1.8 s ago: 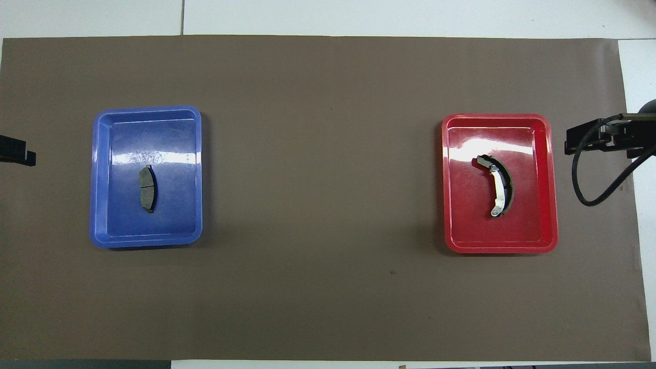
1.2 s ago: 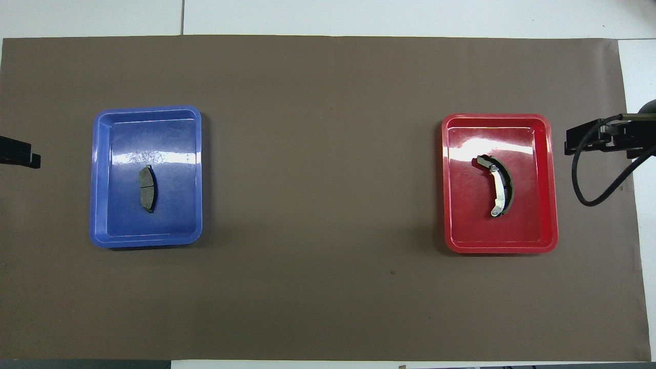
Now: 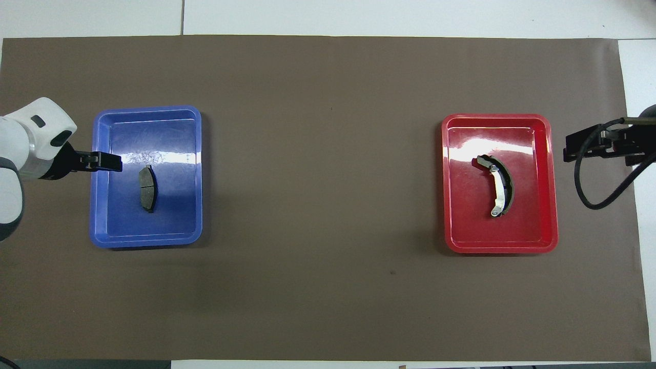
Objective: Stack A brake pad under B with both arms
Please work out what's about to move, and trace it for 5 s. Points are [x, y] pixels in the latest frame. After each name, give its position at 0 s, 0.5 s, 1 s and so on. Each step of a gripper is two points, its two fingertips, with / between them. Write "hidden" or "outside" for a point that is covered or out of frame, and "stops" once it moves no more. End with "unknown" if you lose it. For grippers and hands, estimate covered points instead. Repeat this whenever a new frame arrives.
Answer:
small dark grey brake pad: [148, 189] [148, 189] [146, 189] [143, 183] [190, 164] [263, 162] hidden hidden [308, 172] stops
curved black and silver brake shoe: [497, 184] [497, 184] [497, 184] [497, 184] [497, 184] [497, 184] [495, 184] [493, 181] [482, 168] [412, 166] [347, 165]
robot's left gripper: [114, 164]/[71, 165] [150, 173]/[114, 173] [153, 182]/[126, 182] [147, 179]/[132, 180] [184, 150]/[168, 151] [268, 154]/[253, 155] [311, 163]/[297, 164] [321, 165]/[294, 167] [274, 141]/[237, 148] [167, 140]/[122, 144] [66, 149]/[13, 150]
robot's right gripper: [628, 158]/[570, 155] [628, 158]/[569, 155] [592, 159]/[540, 156] [535, 167]/[495, 170] [518, 177]/[482, 180] [517, 181]/[483, 183] [509, 180]/[486, 181] [505, 177]/[489, 178] [492, 163]/[476, 165] [431, 161]/[414, 162] [353, 164]/[335, 163]

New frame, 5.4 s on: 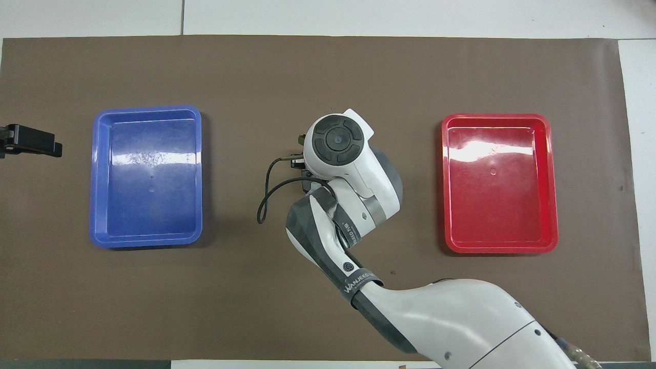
robot's left gripper: [51, 148]/outside [41, 150]/outside [35, 150]/outside [36, 151]/outside [35, 151]/outside [11, 155]/outside stops
robot's right gripper: [329, 163]/[313, 163] [323, 167]/[307, 168] [321, 161]/[304, 161] [321, 162]/[305, 162] [321, 162]/[305, 163] [323, 162]/[307, 162] [323, 163]/[307, 163] [329, 162]/[296, 163] [352, 146]/[314, 145] [449, 115]/[405, 111] [567, 126]/[515, 120]

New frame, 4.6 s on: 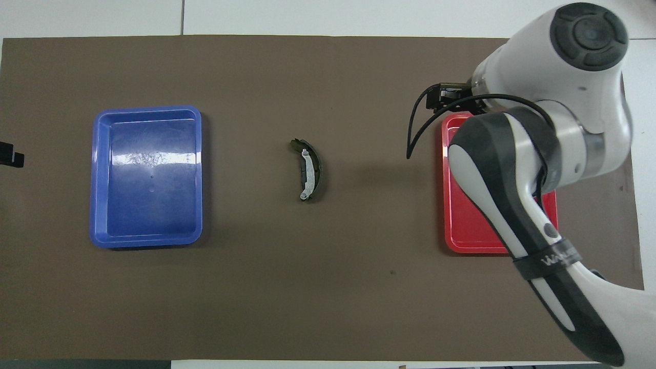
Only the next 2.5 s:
robot's right gripper: [480, 112]/[434, 107] [589, 133]/[537, 127] [635, 152]/[578, 145] stops

